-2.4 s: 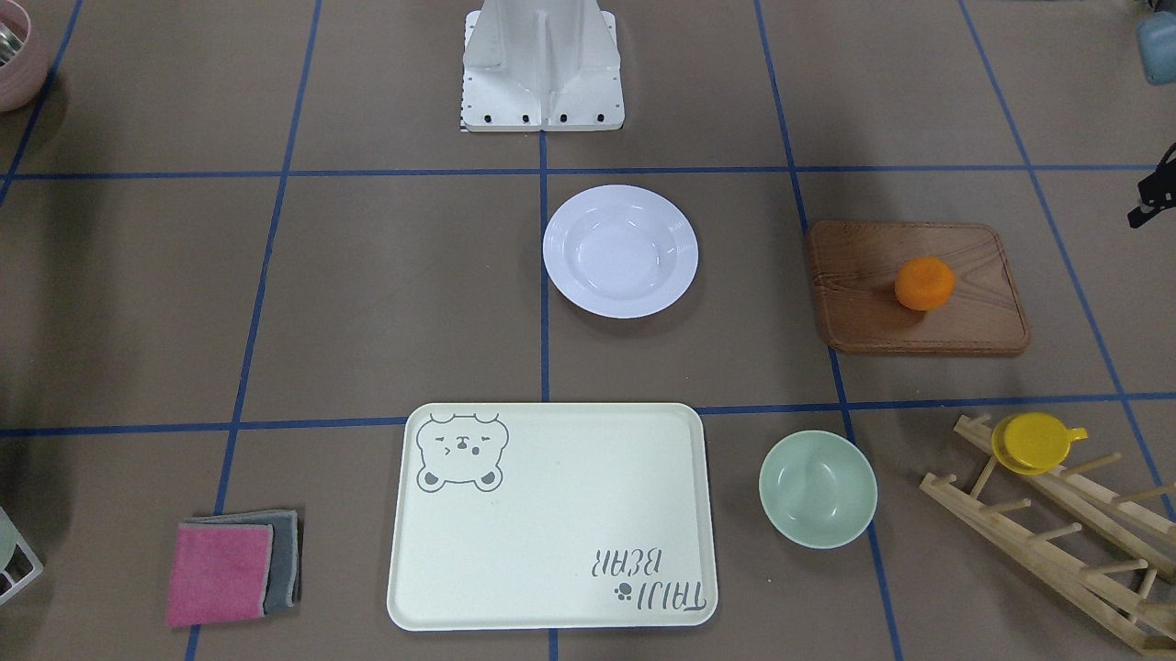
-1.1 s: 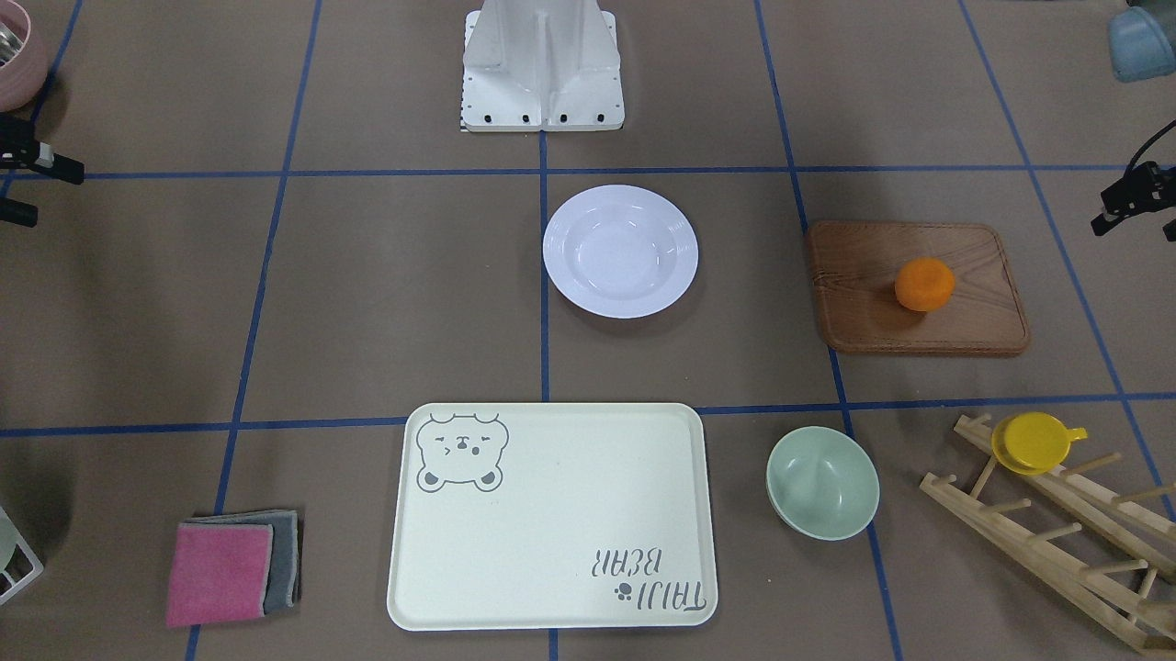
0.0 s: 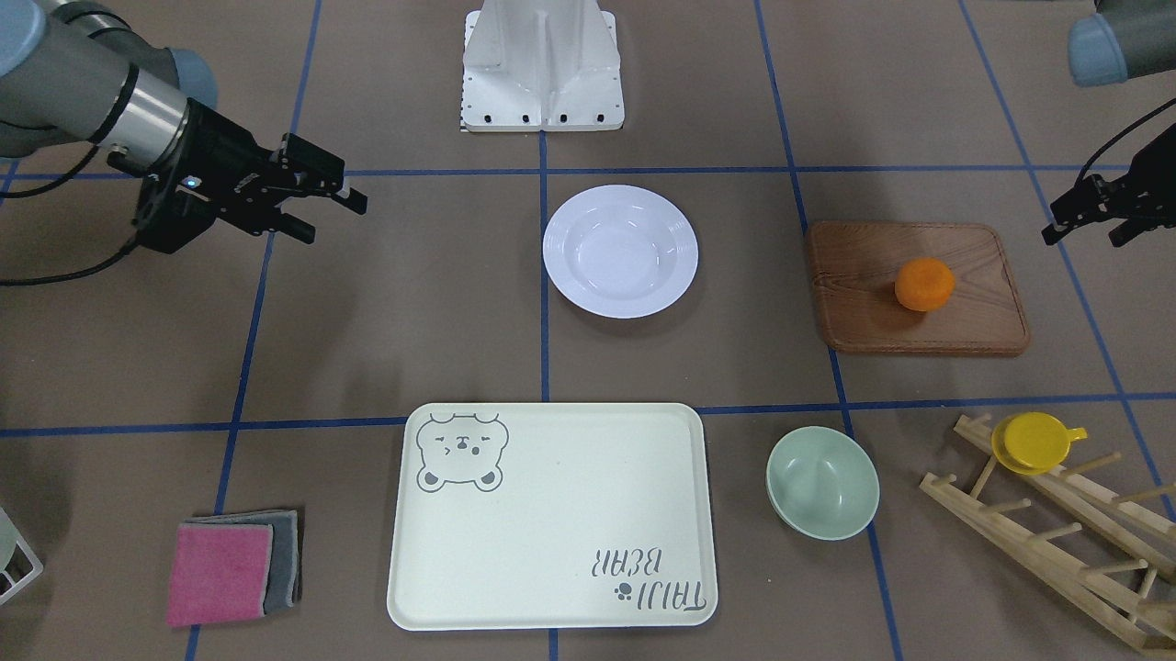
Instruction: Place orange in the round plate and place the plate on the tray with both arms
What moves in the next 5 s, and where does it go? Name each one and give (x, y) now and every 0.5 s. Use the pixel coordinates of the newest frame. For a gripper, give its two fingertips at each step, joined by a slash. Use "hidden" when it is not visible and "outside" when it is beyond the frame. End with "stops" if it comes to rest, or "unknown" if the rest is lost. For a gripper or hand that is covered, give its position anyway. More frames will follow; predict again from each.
orange: (924, 283) (924, 283) (924, 283) (923, 283) (913, 287) (904, 291) (870, 289) (774, 271) (679, 253) (634, 243) (608, 237)
robot's left gripper: (1113, 243)/(1050, 240) (1054, 254)/(994, 254) (984, 269)/(925, 273) (966, 282)/(909, 287) (954, 291)/(900, 296) (936, 295)/(891, 300) (879, 306)/(833, 313) (747, 283)/(701, 292) (683, 257)/(637, 263) (681, 251)/(627, 257) (694, 256)/(639, 262)
robot's right gripper: (361, 207)/(312, 236) (477, 171)/(442, 201) (491, 168)/(457, 199) (504, 164)/(469, 195) (506, 162)/(472, 193) (506, 165)/(472, 196) (517, 206)/(485, 236) (534, 226)/(500, 251) (545, 215)/(511, 239) (559, 214)/(524, 237) (570, 216)/(534, 237)

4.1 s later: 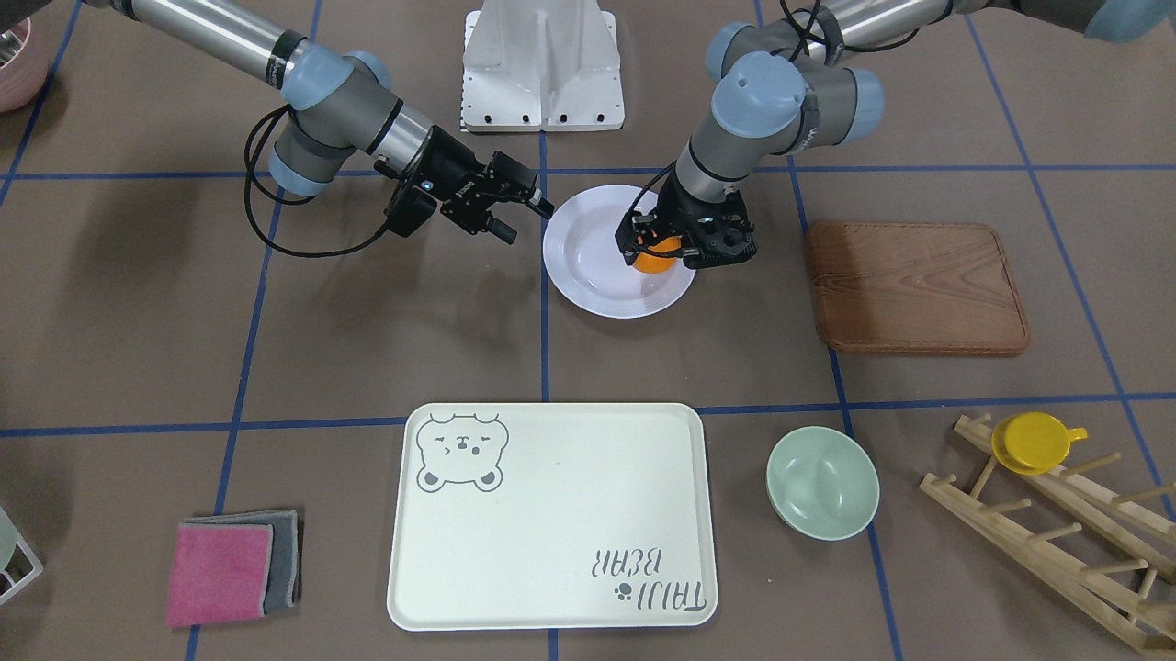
orange: (652, 248) (627, 241) (601, 235) (612, 235) (623, 235) (637, 239) (670, 269) (652, 343) (614, 435) (580, 513) (576, 507)
round white plate: (619, 250) (619, 250) (619, 250) (628, 250) (637, 251) (646, 253) (652, 266) (628, 332) (592, 418) (560, 492) (554, 494)
robot's left gripper: (678, 254)/(631, 260) (684, 252)/(629, 258) (698, 257)/(642, 263) (703, 257)/(647, 263) (723, 255)/(666, 259) (773, 258)/(714, 256) (843, 261)/(782, 254) (896, 275)/(832, 264) (915, 282)/(849, 271) stops
robot's right gripper: (548, 214)/(513, 238) (565, 214)/(529, 237) (571, 216)/(535, 237) (582, 212)/(550, 232) (587, 216)/(570, 227) (592, 218)/(590, 219) (594, 230)/(592, 231) (572, 290)/(572, 291) (548, 388)/(547, 388) (529, 415)/(528, 415) (528, 413)/(507, 407)

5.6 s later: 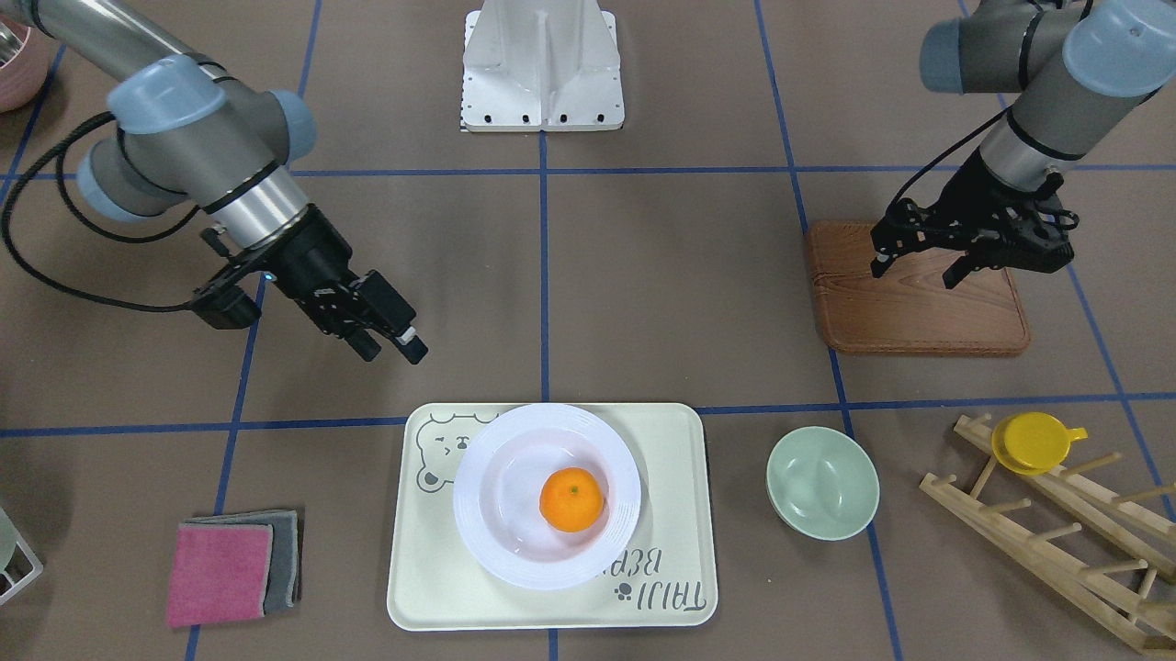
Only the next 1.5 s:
robot's left gripper: (940, 284)/(874, 273) (1069, 281)/(995, 264) outside/(1119, 247) outside/(1168, 243)
robot's right gripper: (423, 356)/(379, 356) (257, 364)/(187, 376) (107, 329)/(12, 340) outside

